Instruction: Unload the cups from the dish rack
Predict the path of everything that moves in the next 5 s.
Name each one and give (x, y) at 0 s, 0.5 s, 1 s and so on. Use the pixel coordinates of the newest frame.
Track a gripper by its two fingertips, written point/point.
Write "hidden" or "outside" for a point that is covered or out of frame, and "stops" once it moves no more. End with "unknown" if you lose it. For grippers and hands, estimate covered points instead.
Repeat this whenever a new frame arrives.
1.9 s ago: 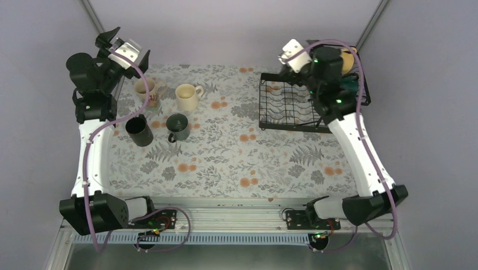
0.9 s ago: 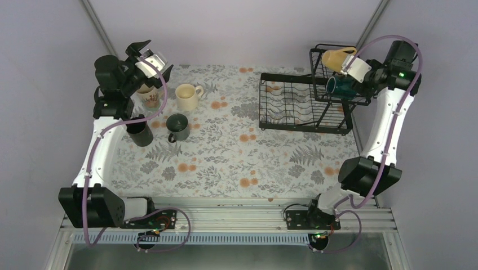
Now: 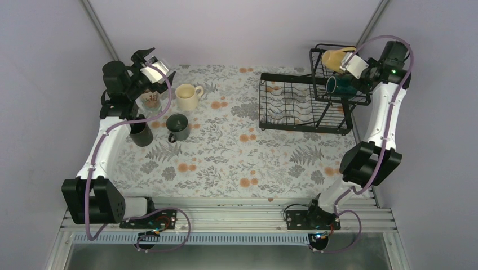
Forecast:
dark teal mug: (342, 87) (341, 87) (341, 72) (303, 79) (275, 71) (264, 69) stops
robot's left gripper: (154, 49)/(174, 72) (154, 49)/(174, 72) (157, 52)/(178, 74) (184, 63)/(206, 82) (204, 75)/(225, 85) (223, 70)/(240, 77) (240, 68)/(254, 76) (249, 70)/(262, 77) (257, 71)/(264, 74) (261, 72)/(263, 73) (261, 70)/(263, 71)
robot's right gripper: (352, 78)/(358, 71) (352, 71)/(354, 69) (354, 59)/(356, 57) (314, 61)/(316, 60) (289, 58)/(290, 58) (274, 61)/(275, 61) (270, 62)/(271, 62) (269, 63)/(269, 64) (267, 65)/(267, 65) (265, 72)/(265, 72) (261, 74)/(261, 77)

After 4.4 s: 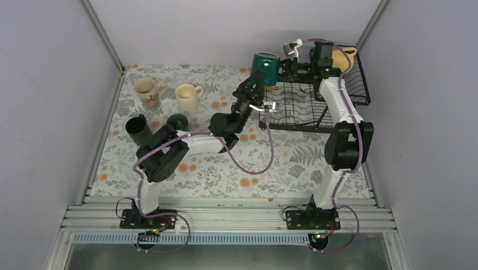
dark teal mug: (266, 69) (264, 68) (262, 66) (245, 37) (232, 41) (223, 82) (220, 107) (225, 123) (229, 132) stops
robot's left gripper: (261, 72)/(263, 73) (262, 70)/(263, 71) (257, 66)/(258, 66) (238, 37)/(239, 37) (225, 5)/(226, 7) (222, 75)/(222, 77) (221, 101)/(220, 103) (227, 118)/(227, 120) (232, 123)/(232, 125) stops
robot's right gripper: (266, 70)/(266, 71) (262, 74)/(261, 76) (261, 67)/(265, 68) (272, 57)/(289, 46) (302, 54)/(329, 38) (307, 65)/(333, 51) (304, 75)/(329, 61) (307, 74)/(333, 60) (327, 66)/(355, 55) (339, 55)/(367, 48) (344, 55)/(372, 50)

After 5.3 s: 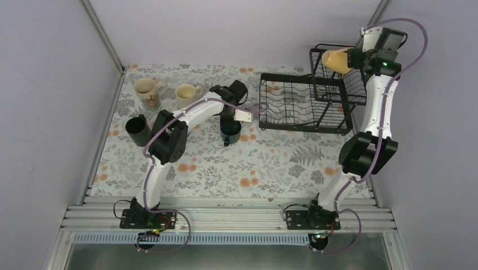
robot's left gripper: (231, 118)/(231, 128) (235, 95)/(235, 112) (233, 83)/(234, 102) (232, 81)/(234, 102) (230, 80)/(232, 100) (230, 80)/(232, 100) (231, 78)/(235, 99) (234, 74)/(238, 95) (235, 77)/(239, 98) (235, 81)/(239, 101) (236, 82)/(240, 103)
robot's right gripper: (352, 54)/(378, 50) (347, 68)/(368, 59) (357, 56)/(375, 47) (349, 55)/(362, 46) (347, 54)/(360, 47) (347, 49)/(354, 45) (349, 43)/(349, 43) (341, 43)/(356, 37) (342, 46)/(362, 39) (346, 51)/(370, 44) (347, 57)/(367, 44)

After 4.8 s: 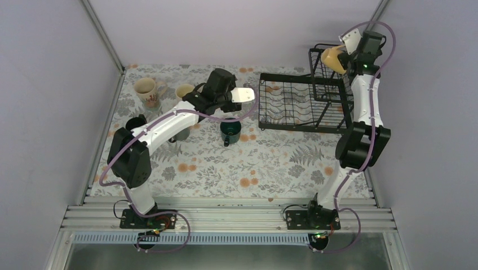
yellow mug: (336, 59) (336, 59) (336, 58) (335, 57) (336, 57) (337, 58) (338, 59) (340, 59) (342, 61) (341, 69) (339, 77)
robot's right gripper: (347, 55)/(370, 44) (351, 57)/(368, 42) (351, 52)/(363, 41) (354, 51)/(354, 51) (349, 46)/(361, 38) (332, 51)/(358, 46) (322, 54)/(346, 51) (329, 57)/(354, 55) (342, 61)/(369, 59) (348, 71)/(376, 69) (361, 61)/(389, 59)

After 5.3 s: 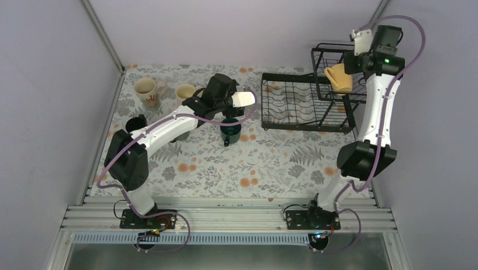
yellow mug: (339, 78) (339, 80) (338, 83) (338, 83) (330, 73) (281, 86) (260, 100) (254, 106) stops
robot's left gripper: (238, 85)/(244, 107) (238, 85)/(244, 107) (238, 86)/(243, 107) (238, 85)/(243, 106) (234, 68)/(245, 93) (236, 56)/(245, 86) (230, 66)/(227, 95) (236, 77)/(228, 99) (246, 94)/(235, 117) (248, 105)/(241, 117) (246, 108)/(244, 112)
robot's right gripper: (346, 61)/(359, 58) (325, 76)/(335, 74) (322, 76)/(327, 75) (325, 75)/(326, 75) (319, 64)/(320, 64) (270, 84)/(271, 83) (258, 98)/(258, 97) (248, 109)/(248, 108) (247, 110)/(247, 109) (246, 111)/(246, 110) (246, 113)/(246, 112)

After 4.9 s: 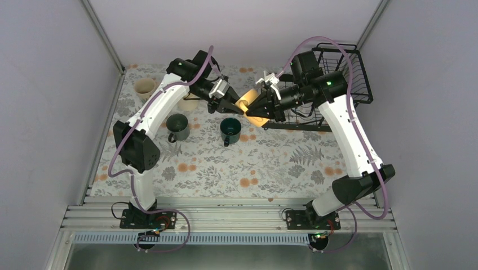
yellow mug: (254, 108) (254, 101) (255, 90) (233, 80) (223, 84) (225, 92) (230, 93) stops
robot's left gripper: (246, 107)/(243, 113) (246, 109)/(244, 112) (250, 100)/(249, 102) (232, 84)/(232, 86) (220, 89)/(220, 91) (222, 98)/(222, 100) (228, 99)/(228, 101) (228, 101)/(228, 102) (230, 94)/(228, 103) (226, 64)/(230, 85) (176, 58)/(197, 75)
robot's right gripper: (246, 113)/(246, 112) (246, 113)/(246, 111) (247, 111)/(253, 90) (269, 103)/(286, 84) (275, 107)/(293, 90) (273, 111)/(290, 93) (272, 111)/(288, 94) (272, 111)/(288, 93) (272, 111)/(288, 93) (276, 109)/(294, 92) (286, 107)/(309, 93)

